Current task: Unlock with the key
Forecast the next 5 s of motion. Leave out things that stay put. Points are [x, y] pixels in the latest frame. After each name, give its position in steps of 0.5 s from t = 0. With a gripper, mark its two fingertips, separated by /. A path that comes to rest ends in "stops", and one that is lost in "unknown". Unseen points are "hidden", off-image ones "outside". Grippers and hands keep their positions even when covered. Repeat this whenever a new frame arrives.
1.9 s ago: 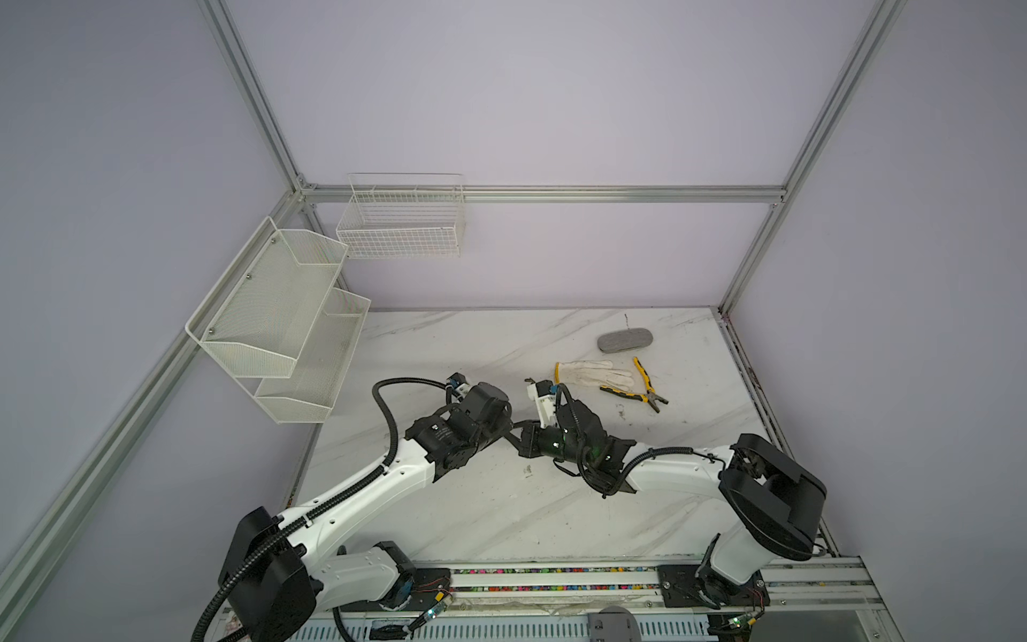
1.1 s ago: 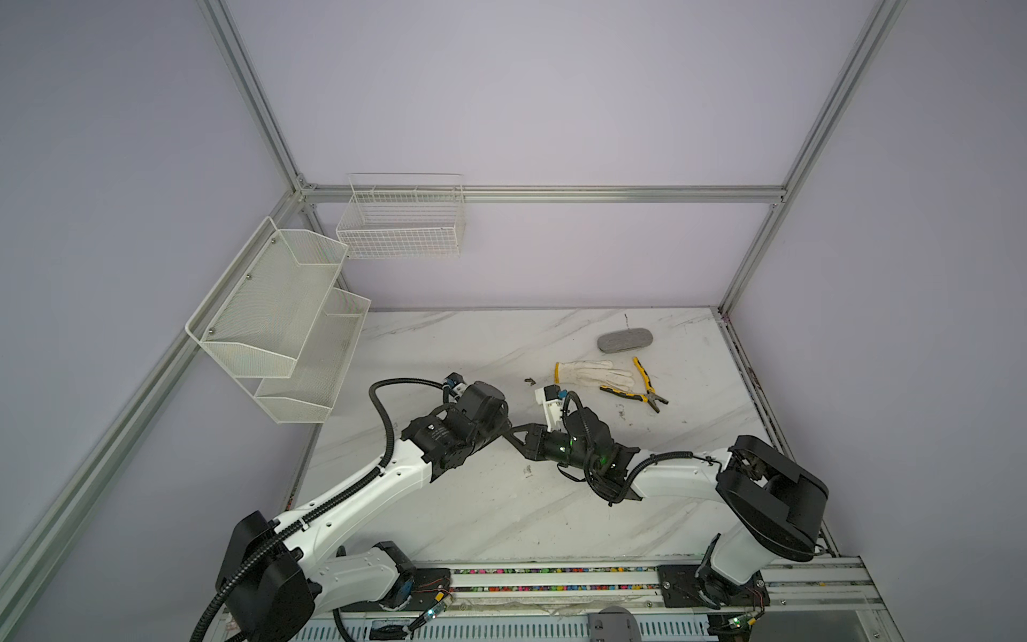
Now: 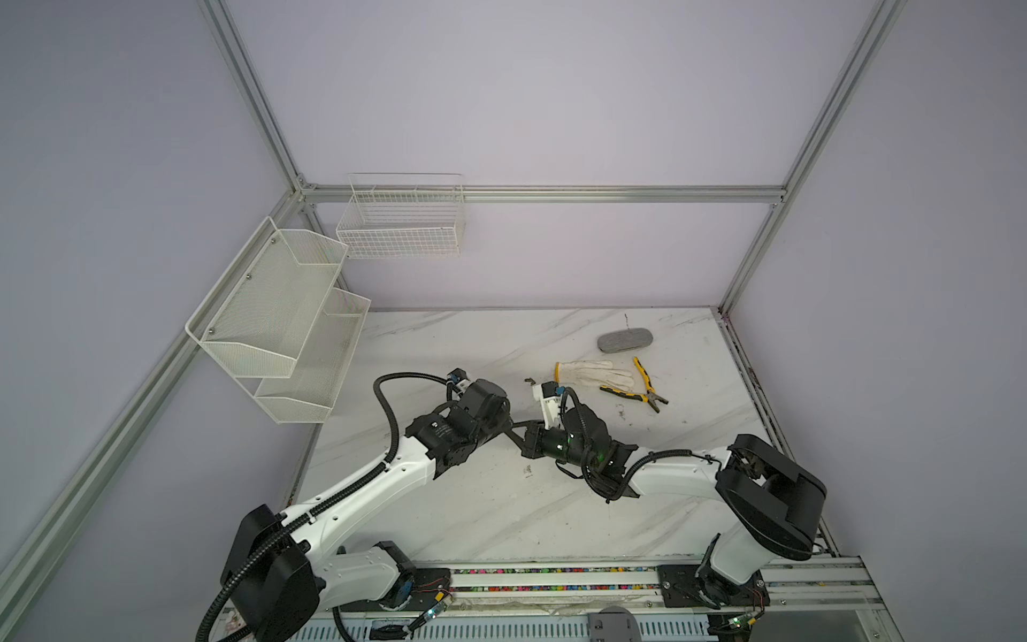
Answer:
robot's left gripper: [495, 419]/[506, 412] [493, 413]/[504, 406] [492, 408]/[502, 401] [493, 407]/[503, 400] [496, 407]/[506, 400] [498, 390]/[506, 382] [501, 380]/[510, 374] [492, 387]/[503, 383] [474, 394]/[487, 394] [497, 406]/[509, 411] [504, 400]/[515, 406]
robot's right gripper: [505, 427]/[506, 427] [510, 423]/[515, 423] [506, 425]/[510, 425] [501, 416]/[505, 417] [501, 414]/[502, 414] [500, 399]/[501, 399] [503, 390]/[504, 391] [502, 398]/[510, 398] [532, 371]/[547, 368] [528, 362]/[548, 357] [511, 374]/[531, 366]

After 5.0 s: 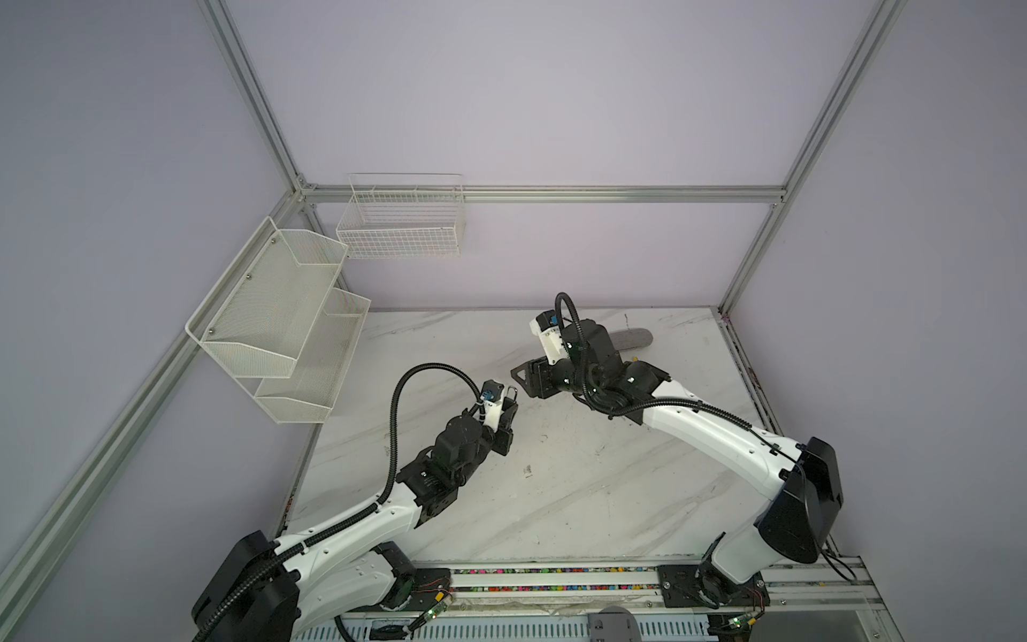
robot's left gripper: [504, 400]/[515, 406] [503, 400]/[514, 406] [501, 399]/[513, 405] [502, 398]/[513, 403] [499, 398]/[511, 403] [500, 395]/[512, 401] [501, 396]/[513, 402] [501, 396]/[513, 402] [500, 395]/[512, 400] [497, 414]/[509, 417] [510, 448]/[522, 448]
robot's right gripper: [511, 374]/[531, 366] [506, 382]/[527, 373] [506, 382]/[528, 372] [508, 378]/[533, 368] [514, 378]/[539, 367] [520, 384]/[545, 374] [509, 368]/[535, 358] [510, 376]/[535, 367] [520, 379]/[546, 370] [558, 366]/[584, 364] [573, 369]/[597, 373]

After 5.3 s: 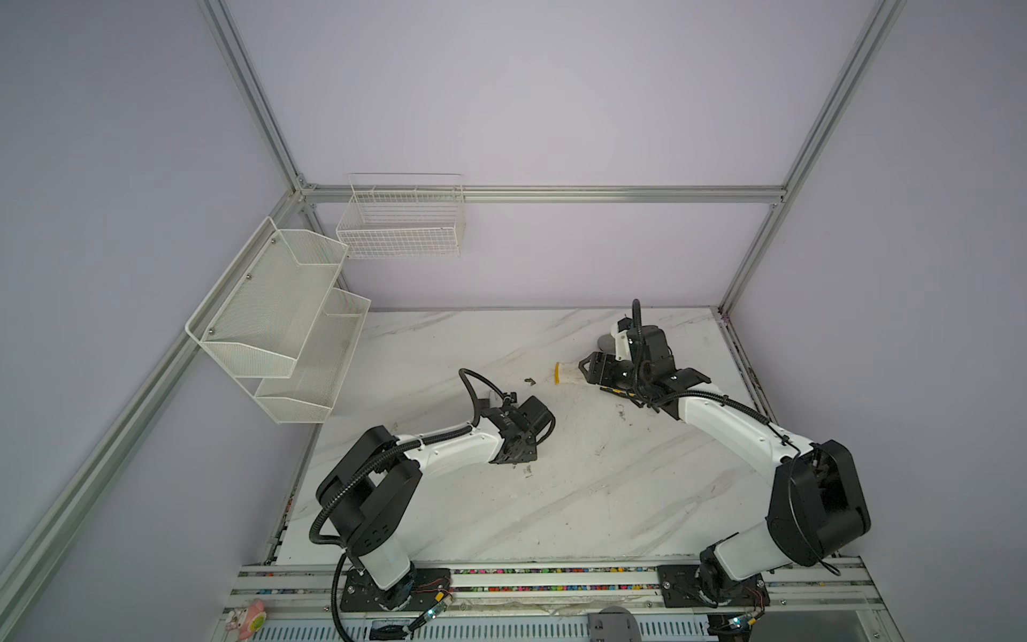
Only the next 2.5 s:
robot's left gripper: [509, 450]/[521, 449] [510, 442]/[521, 441] [513, 445]/[524, 443] [500, 430]/[535, 424] [377, 391]/[420, 375] [375, 402]/[416, 393]
robot's right gripper: [579, 365]/[602, 370] [583, 363]/[605, 368] [583, 361]/[605, 367] [601, 344]/[628, 352] [679, 350]/[716, 369] [672, 366]/[709, 378]

